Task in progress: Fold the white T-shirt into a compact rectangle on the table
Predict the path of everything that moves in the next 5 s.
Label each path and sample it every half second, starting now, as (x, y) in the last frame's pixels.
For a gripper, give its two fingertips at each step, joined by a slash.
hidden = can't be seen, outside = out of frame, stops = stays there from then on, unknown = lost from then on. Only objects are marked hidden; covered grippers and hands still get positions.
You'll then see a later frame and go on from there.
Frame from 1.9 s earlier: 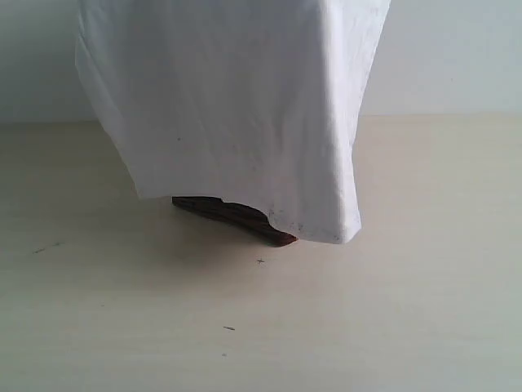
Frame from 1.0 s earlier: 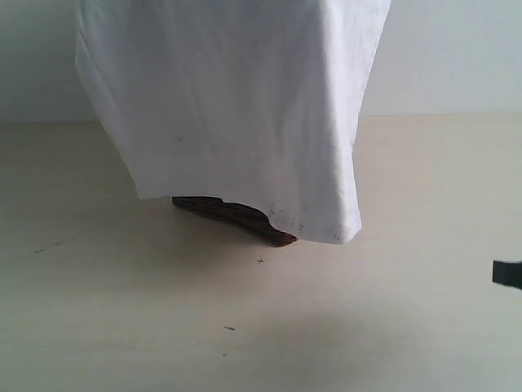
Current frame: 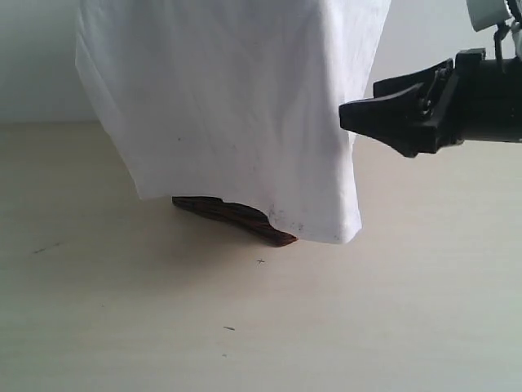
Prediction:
white T-shirt: (237, 96) (240, 80) (265, 41) hidden (383, 93) (488, 132) (379, 236) (362, 229) (383, 220) (410, 214) (401, 233)
dark red wicker basket: (254, 106) (254, 106) (255, 107) (258, 113) (257, 112) (256, 109) (257, 109) (264, 104) (295, 85) (325, 94) (303, 118)
robot's right gripper: (342, 119)/(374, 98) (332, 138)/(333, 138) outside outside outside outside outside outside outside outside outside

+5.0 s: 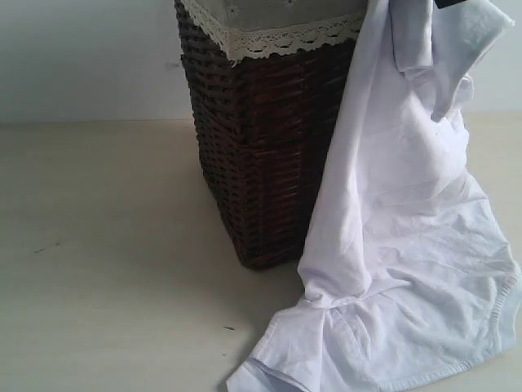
white T-shirt: (401, 233) (391, 233) (358, 230) (286, 240) (130, 212) (251, 296) (286, 332) (279, 336) (277, 336) (274, 337) (271, 338)
dark red wicker basket: (303, 118) (285, 104) stops
robot's right gripper: outside outside outside outside outside (424, 145)/(424, 144) (485, 228)/(479, 209) (412, 207)/(422, 157) (452, 268)/(455, 213) (386, 320)/(386, 274) (400, 293)/(396, 239)

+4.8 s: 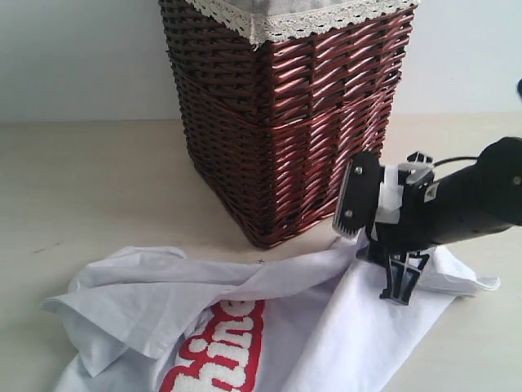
white T-shirt: (271, 338) (271, 338) (271, 338) (266, 336) (255, 330) (256, 330) (273, 337) (292, 349) (298, 351) (298, 340) (288, 334)
robot's right gripper: (360, 262)/(370, 221) (410, 387)/(382, 335) (389, 348)/(387, 346) outside (402, 336)/(401, 334) (371, 271)/(371, 255) (362, 212)/(363, 210) (444, 382)/(443, 381) (413, 374)/(412, 372) (365, 275)/(364, 267) (365, 245)/(368, 201)

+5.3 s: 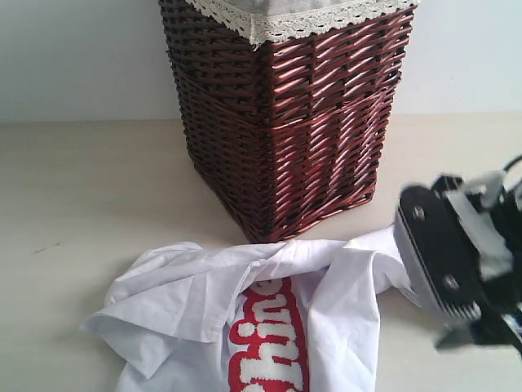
white T-shirt: (281, 330) (281, 330) (281, 330) (283, 330) (285, 330) (301, 325) (305, 327) (304, 332) (303, 335) (304, 336) (307, 341)
robot's right gripper: (445, 351)/(422, 293) (468, 358)/(439, 309) (461, 350)/(443, 304) (476, 327)/(475, 322) (494, 295)/(494, 293) (506, 230)/(506, 229) outside outside outside outside/(513, 314) outside

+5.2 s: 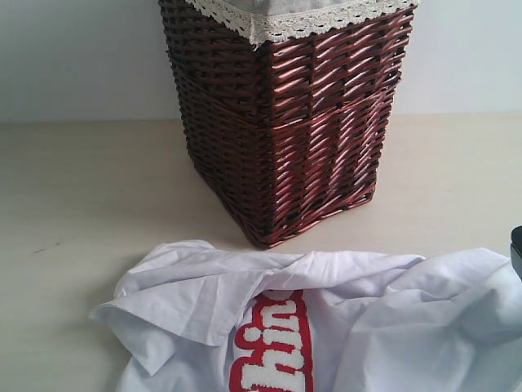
robot's right gripper: outside outside outside outside outside (508, 314)/(507, 311) (452, 244)/(451, 242) (430, 330)/(429, 327) outside outside outside

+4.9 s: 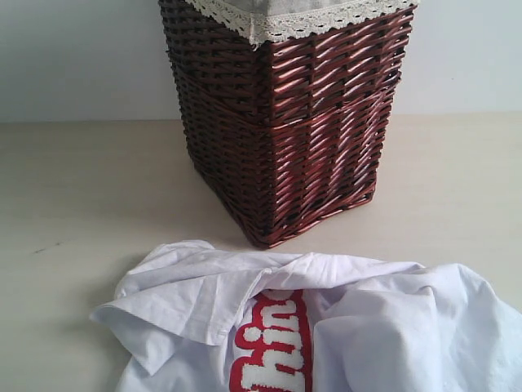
white T-shirt: (308, 345) (308, 345) (308, 345) (308, 345) (313, 341) (325, 332) (322, 337) (323, 336) (323, 336) (338, 329) (359, 318)
robot's right gripper: outside (515, 320)/outside outside (507, 352)/(520, 328) (514, 288)/(515, 287) outside outside outside outside outside outside

